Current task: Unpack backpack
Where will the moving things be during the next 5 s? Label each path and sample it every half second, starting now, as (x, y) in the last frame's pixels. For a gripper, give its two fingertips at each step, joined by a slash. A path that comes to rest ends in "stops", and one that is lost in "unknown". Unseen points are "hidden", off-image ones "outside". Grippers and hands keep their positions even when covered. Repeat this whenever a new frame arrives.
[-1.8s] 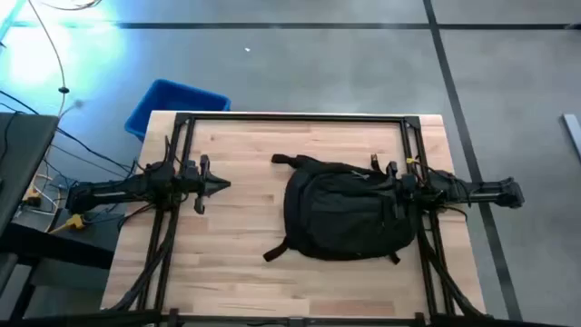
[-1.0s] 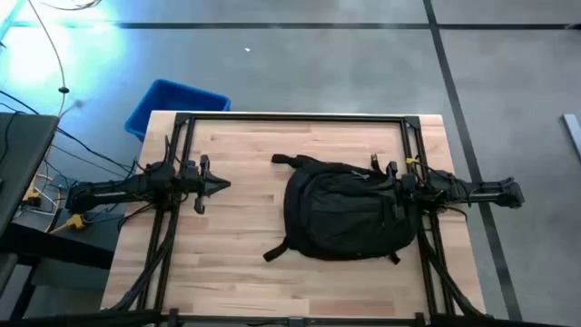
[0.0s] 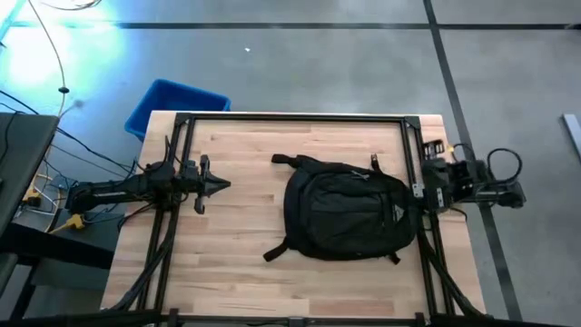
black backpack: (349, 210) (349, 210) (349, 210) (349, 210) (335, 202) (321, 194) (307, 186) (284, 190) (261, 193) stops
robot's left gripper: (231, 185)/(231, 185) (231, 185)/(231, 185) (231, 185)/(231, 185) (231, 185)/(231, 185) (231, 185)/(231, 185) (231, 185)/(231, 185) (231, 184)/(231, 184) (231, 185)/(231, 185) (231, 179)/(231, 179) (207, 183)/(207, 183) (226, 190)/(226, 191)
robot's right gripper: (420, 169)/(420, 169) (378, 161)/(379, 153) (373, 216)/(371, 206) (391, 250)/(391, 239) (399, 254)/(398, 237) (387, 235)/(387, 234) (346, 176)/(346, 176) (294, 168)/(294, 168) (297, 213)/(297, 213) stops

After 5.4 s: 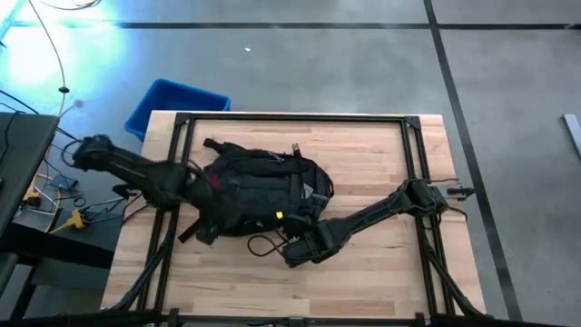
black backpack: (263, 193) (268, 196) (273, 198) (280, 202) (286, 206) (292, 207) (289, 203) (280, 196) (271, 184) stops
robot's left gripper: (241, 221)/(238, 227) (253, 215)/(249, 226) (257, 213)/(257, 213) (260, 206)/(260, 206) (271, 213)/(271, 213) (277, 222)/(277, 222) (271, 221)/(271, 221) (255, 218)/(255, 218) (239, 188)/(239, 188) (239, 191)/(237, 197) (249, 207)/(249, 215)
robot's right gripper: (301, 212)/(301, 212) (301, 216)/(301, 216) (308, 222)/(308, 221) (322, 236)/(326, 224) (296, 282)/(298, 270) (281, 242)/(282, 232) (289, 239)/(289, 239) (330, 245)/(330, 245) (328, 256)/(328, 256) (300, 258)/(300, 258) (295, 246)/(301, 236)

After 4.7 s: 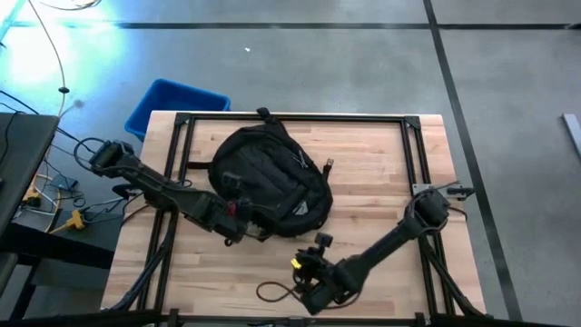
black backpack: (271, 181) (271, 180) (272, 181) (276, 186) (281, 191) (281, 192) (281, 192) (277, 195) (248, 221) (240, 232) (240, 233)
robot's left gripper: (244, 192)/(243, 199) (254, 229)/(252, 237) (278, 238)/(275, 244) (300, 247)/(295, 255) (300, 259)/(296, 269) (285, 270)/(278, 282) (300, 234)/(295, 246) (289, 239)/(289, 240) (254, 268)/(254, 268) (240, 261)/(240, 261) (242, 263)/(242, 263)
robot's right gripper: (297, 254)/(298, 251) (294, 239)/(301, 229) (302, 231)/(302, 230) (315, 245)/(315, 245) (319, 245)/(319, 245) (319, 245)/(319, 245) (319, 245)/(319, 245) (325, 243)/(325, 243) (324, 230)/(324, 230) (320, 230)/(320, 230) (308, 272)/(310, 262)

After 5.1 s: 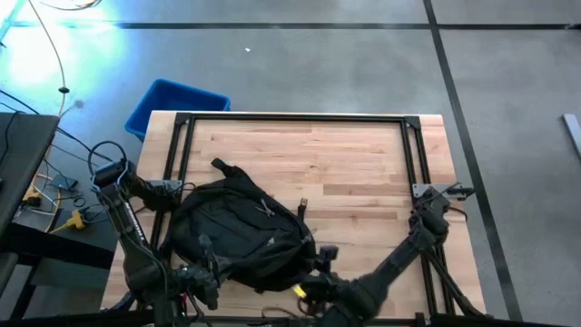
black backpack: (240, 233) (240, 230) (249, 226) (252, 224) (254, 223) (252, 220) (248, 215) (247, 215) (242, 217) (238, 214) (237, 214)
clear zip pouch with yellow-green trim: hidden (247, 239) (255, 237) (258, 236) (259, 236) hidden hidden hidden hidden hidden hidden
robot's left gripper: (242, 263)/(242, 263) (235, 237)/(235, 237) (226, 188)/(226, 188) (236, 208)/(236, 208) (252, 243)/(252, 243) (253, 243)/(253, 243) (251, 245)/(251, 245) (248, 241)/(248, 241) (243, 245)/(243, 245) stops
robot's right gripper: (301, 269)/(303, 259) (293, 261)/(293, 253) (299, 272)/(299, 265) (298, 268)/(297, 262) (290, 292)/(288, 284) (286, 267)/(285, 259) (275, 256)/(272, 250) (268, 256)/(266, 249) (273, 242)/(269, 237) (260, 238)/(255, 230) (251, 231)/(251, 231)

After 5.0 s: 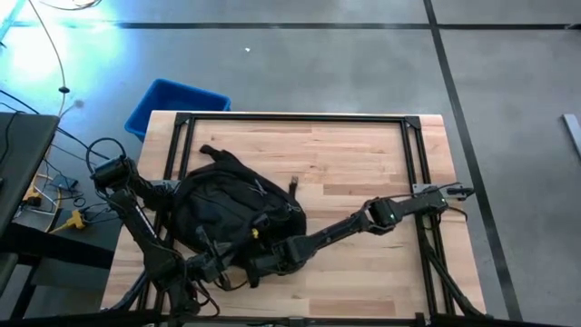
black backpack: (237, 214) (243, 215) (249, 218) (247, 216) stops
clear zip pouch with yellow-green trim: hidden (254, 233) (272, 250) (287, 248) (314, 228) (315, 208) (317, 188) (321, 174) (328, 171) (331, 170) (331, 159)
robot's left gripper: (243, 245)/(243, 245) (250, 230)/(250, 230) (249, 225)/(249, 225) (244, 222)/(244, 222) (239, 221)/(239, 221) (238, 226)/(238, 226) stops
robot's right gripper: (251, 231)/(251, 231) (252, 251)/(252, 251) (266, 274)/(266, 274) (285, 255)/(285, 255) (317, 177)/(317, 177) (325, 127)/(325, 127) (327, 158)/(327, 158) (325, 201)/(325, 201) (366, 192)/(366, 192) (330, 196)/(330, 196) (323, 188)/(323, 188)

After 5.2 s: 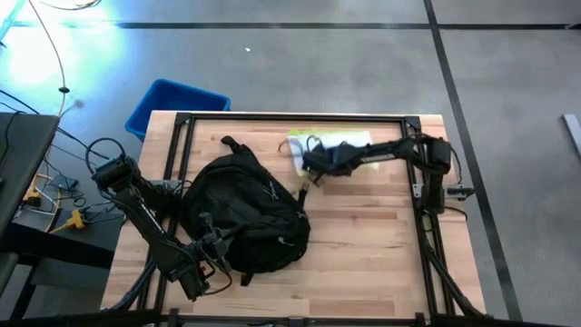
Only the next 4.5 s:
robot's left gripper: (241, 229)/(241, 229) (242, 231)/(242, 231) (246, 232)/(246, 232) (251, 234)/(251, 234) (251, 233)/(251, 233) (248, 238)/(248, 238) (248, 240)/(248, 240) (243, 259)/(243, 259) (243, 262)/(243, 262) (250, 263)/(250, 263)
robot's right gripper: (328, 161)/(328, 161) (324, 165)/(324, 165) (284, 249)/(284, 249) (281, 250)/(283, 237) (279, 240)/(279, 227) (281, 223)/(281, 211) (283, 202)/(283, 191) (281, 216)/(280, 207) (278, 234)/(277, 219) (284, 220)/(284, 203)

